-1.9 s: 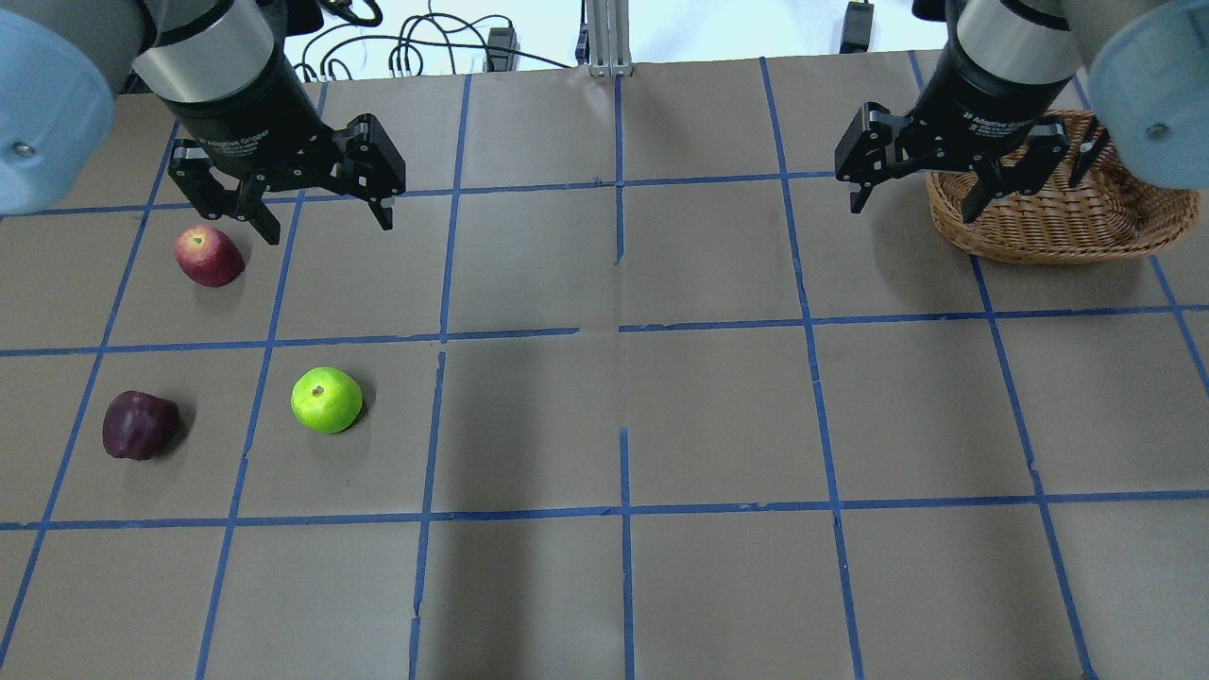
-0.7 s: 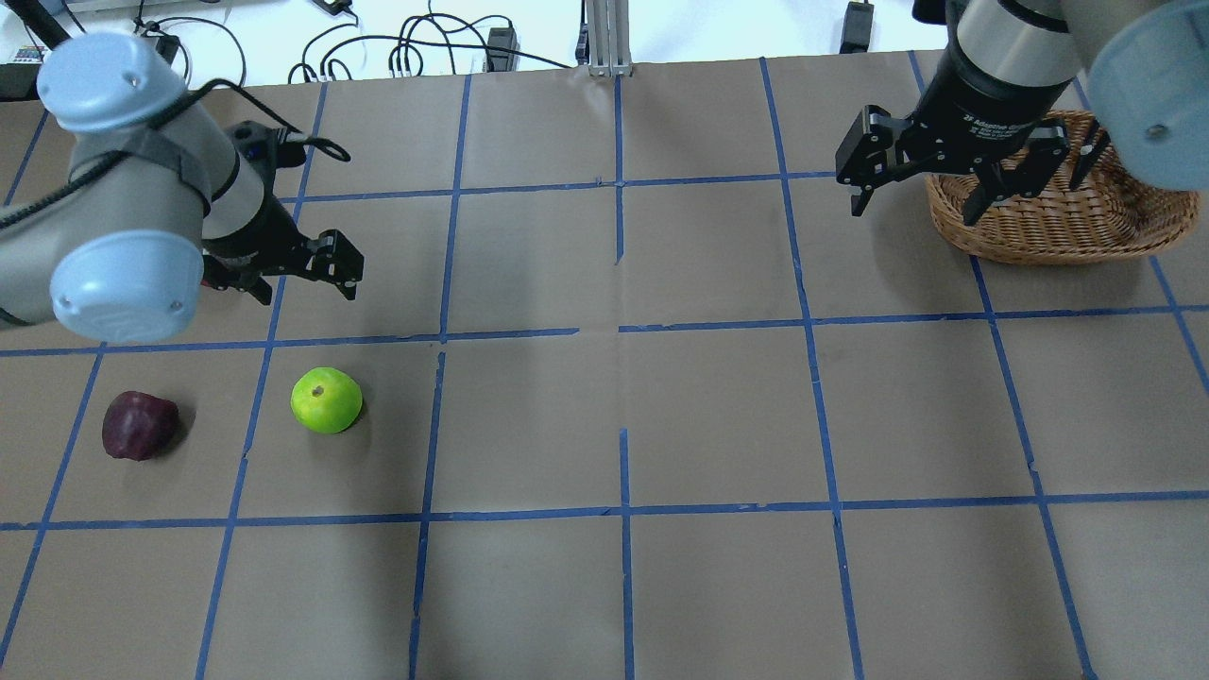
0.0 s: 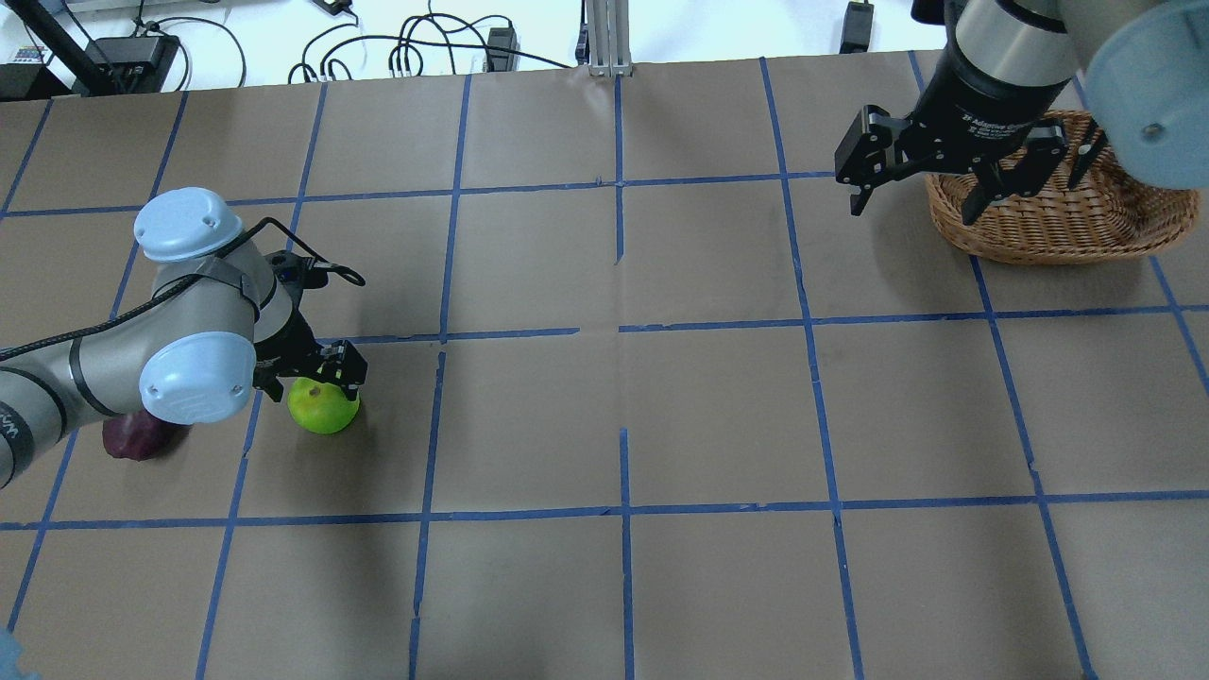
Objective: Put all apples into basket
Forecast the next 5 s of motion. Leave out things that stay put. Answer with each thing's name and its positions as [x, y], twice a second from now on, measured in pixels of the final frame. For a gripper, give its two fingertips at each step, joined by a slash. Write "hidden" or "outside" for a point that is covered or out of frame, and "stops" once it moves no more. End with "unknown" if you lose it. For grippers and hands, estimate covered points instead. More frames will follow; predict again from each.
green apple: [327, 400] [341, 391] [445, 324] [557, 290] [610, 319] [610, 319] [610, 319] [610, 319] [610, 319] [610, 319] [633, 300]
dark purple apple: [142, 425] [142, 425] [142, 425] [142, 425] hidden [142, 425] [142, 425] [142, 425] [142, 425] [145, 426] [185, 369]
robot's left gripper: [286, 395]/[354, 393] [301, 399]/[366, 394] [373, 331]/[432, 312] [546, 309]/[595, 276] [586, 332]/[639, 295] [494, 268]/[561, 241] [266, 227]/[341, 228] [113, 296]/[170, 314] [103, 392]/[152, 412] [135, 428]/[182, 445] [145, 388]/[190, 395]
robot's right gripper: [858, 208]/[960, 217] [858, 208]/[960, 217] [859, 209]/[961, 218] [862, 203]/[963, 213] [863, 199]/[964, 209] [829, 232]/[918, 241] [708, 254]/[787, 265] [612, 290]/[682, 302] [586, 300]/[652, 313] [582, 310]/[646, 322] [586, 317]/[647, 329]

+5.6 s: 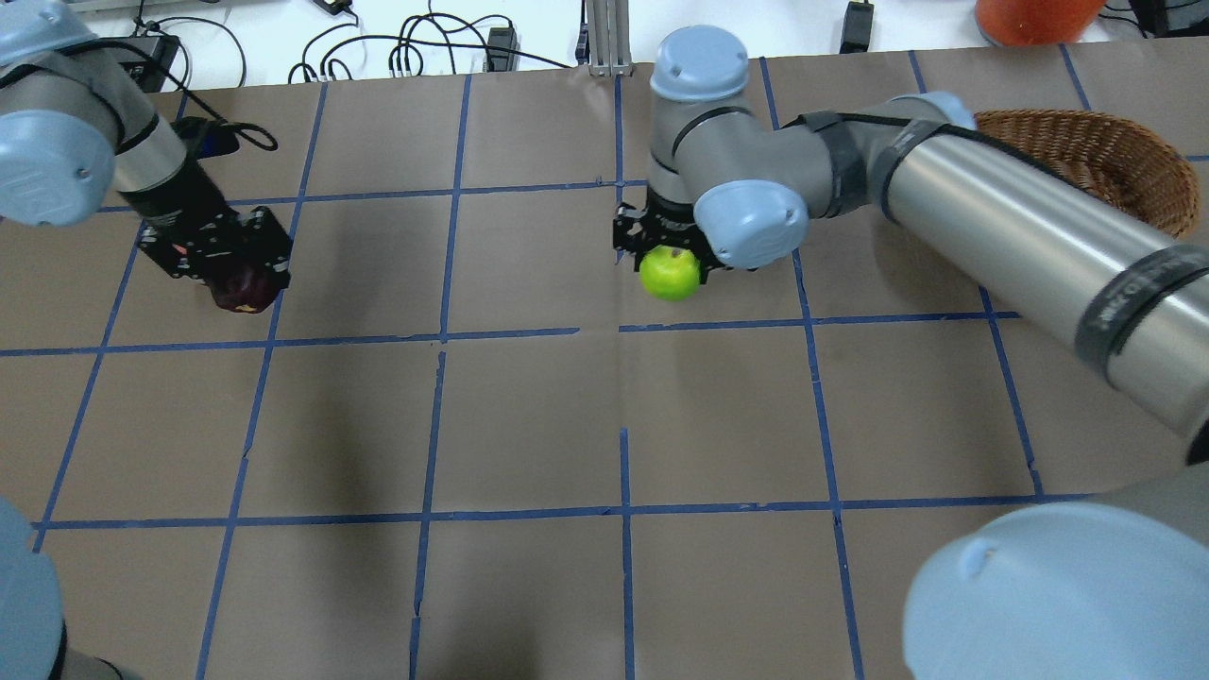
green apple: [669, 270] [946, 160] [1085, 142] [1114, 169] [1111, 180] [1107, 185] [1109, 185] hidden [1109, 185] stops
dark purple apple: [244, 281] [515, 285] [598, 308] [599, 308] [599, 308] [599, 308] [599, 308] [599, 308] [599, 308] [610, 305] [721, 253]
red apple: hidden hidden [210, 255] hidden hidden [210, 255] [210, 255] [212, 256] [221, 250] [274, 288] [398, 304]
robot's left gripper: [277, 287]/[333, 275] [504, 298]/[553, 272] [585, 329]/[631, 296] [563, 309]/[618, 269] [333, 225]/[404, 208] [172, 202]/[235, 207] [177, 237]/[233, 243] [197, 263]/[243, 267] [208, 264]/[256, 260] [256, 309]/[312, 292] [365, 334]/[421, 308]
robot's right gripper: [694, 238]/[754, 249] [921, 150]/[988, 153] [1053, 144]/[1119, 138] [1086, 172]/[1149, 167] [1080, 186]/[1151, 181] [992, 152]/[1063, 140] [760, 174]/[826, 155] [618, 243]/[679, 220] [572, 302]/[630, 278] [568, 325]/[625, 302] [579, 298]/[626, 280]

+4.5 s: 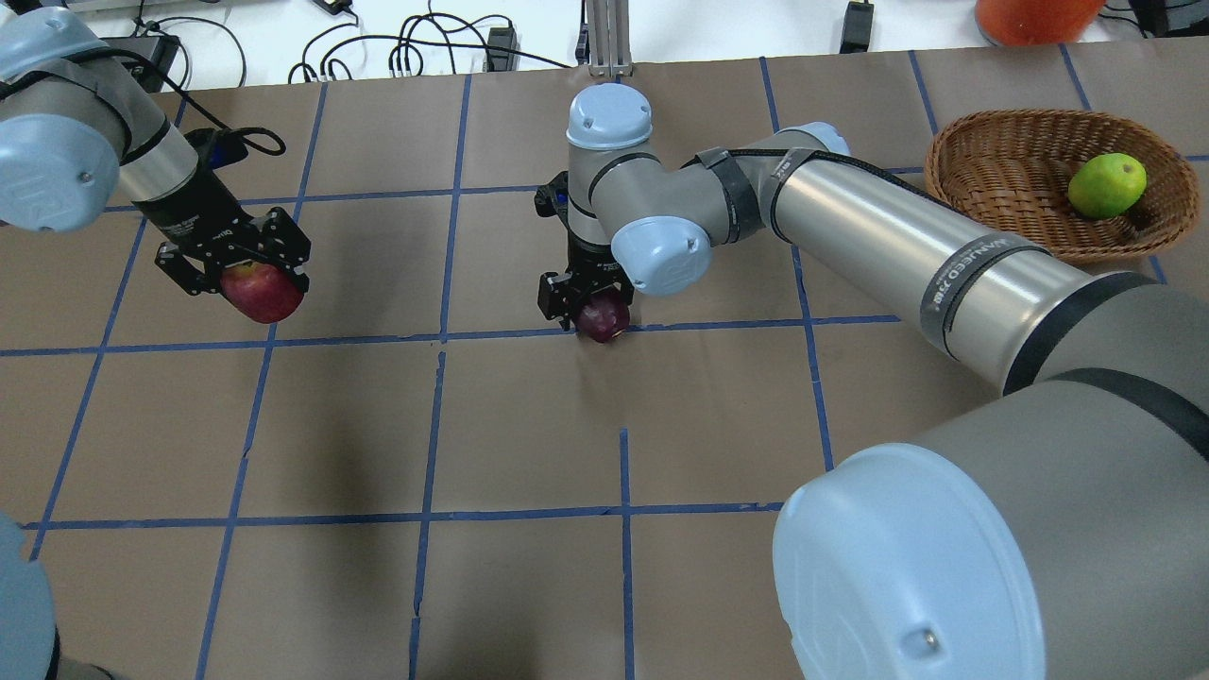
dark purple apple: [601, 310] [711, 257] [821, 205] [928, 161] [1008, 176] [1055, 186] [1054, 189] [1052, 191] [1052, 191] [1052, 191] hidden
red apple: [263, 287] [387, 302] [511, 317] [620, 330] [627, 327] stops
robot's left gripper: [251, 305]/[306, 288] [352, 334]/[408, 308] [507, 334]/[554, 301] [602, 346]/[645, 314] [574, 300]/[634, 266] [478, 259]/[559, 239] [329, 263]/[425, 254] [278, 260]/[380, 255] [267, 226]/[369, 221] [265, 236]/[367, 226] [263, 237]/[366, 227]
robot's right gripper: [568, 324]/[625, 301] [576, 303]/[624, 284] [689, 224]/[740, 209] [909, 156]/[965, 144] [1012, 167]/[1068, 155] [1026, 190]/[1079, 179] [1028, 183]/[1095, 169] [962, 159]/[1034, 143] [796, 200]/[871, 192] [660, 252]/[732, 249] [620, 271]/[688, 281]

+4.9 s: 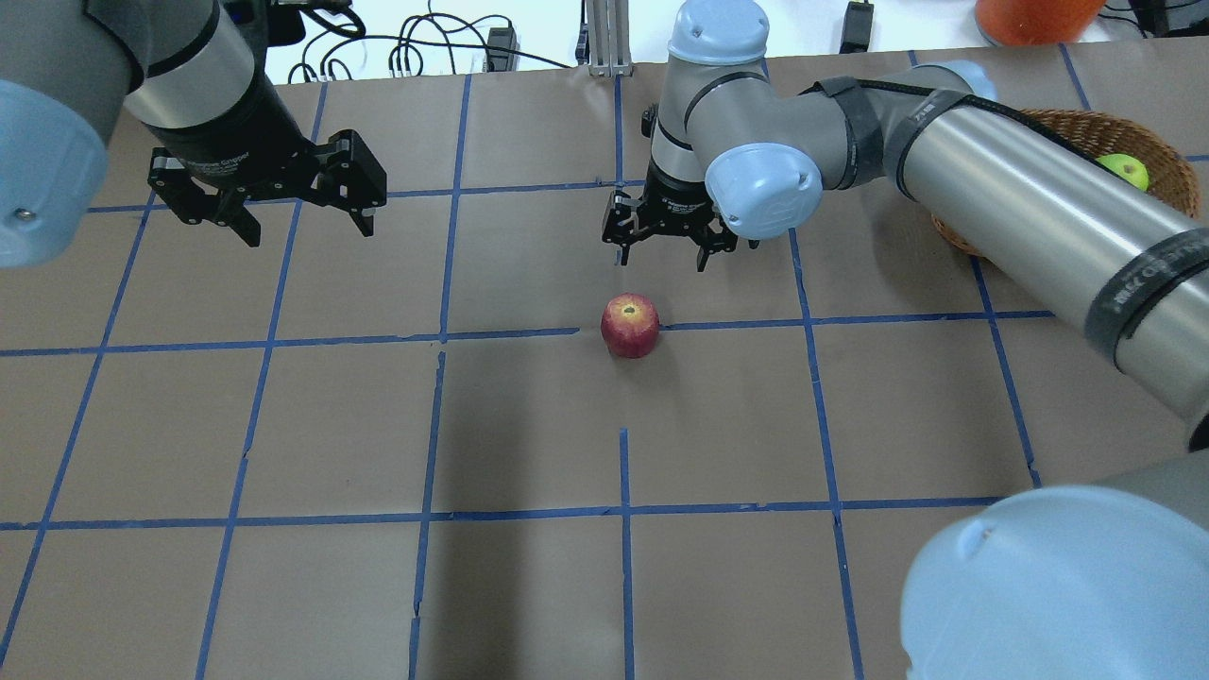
red apple: [631, 325] [631, 325] [629, 327] [643, 310] [728, 260] [883, 202] [969, 190] [983, 193] stops
robot's right gripper: [623, 266]/[692, 275] [604, 290]/[669, 306] [595, 325]/[659, 339] [611, 331]/[665, 339] [683, 266]/[740, 273] [860, 210]/[921, 212] [952, 195]/[1011, 192] [971, 191]/[1029, 189] [968, 195]/[1039, 192] [979, 162]/[1057, 154] [949, 142]/[1032, 130]

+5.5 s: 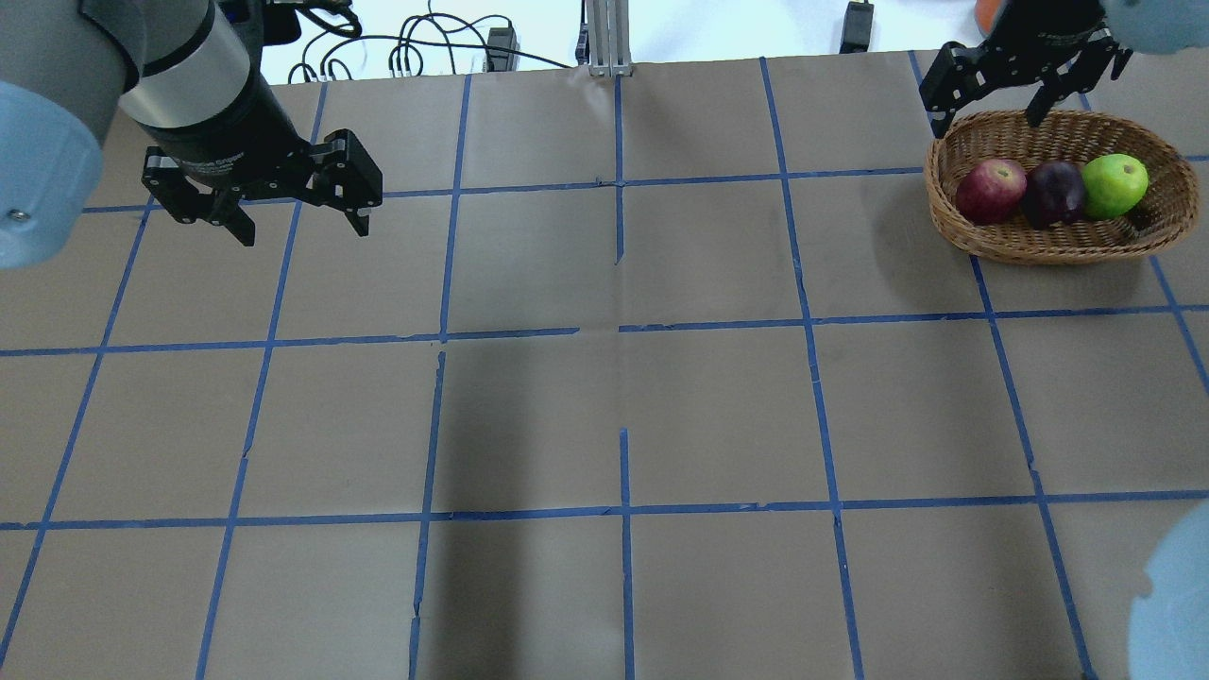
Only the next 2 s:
robot's right gripper: [936, 131]/[1023, 121] [849, 162]/[939, 155] [856, 200]/[954, 193] [866, 237]/[969, 229] [860, 224]/[962, 217]

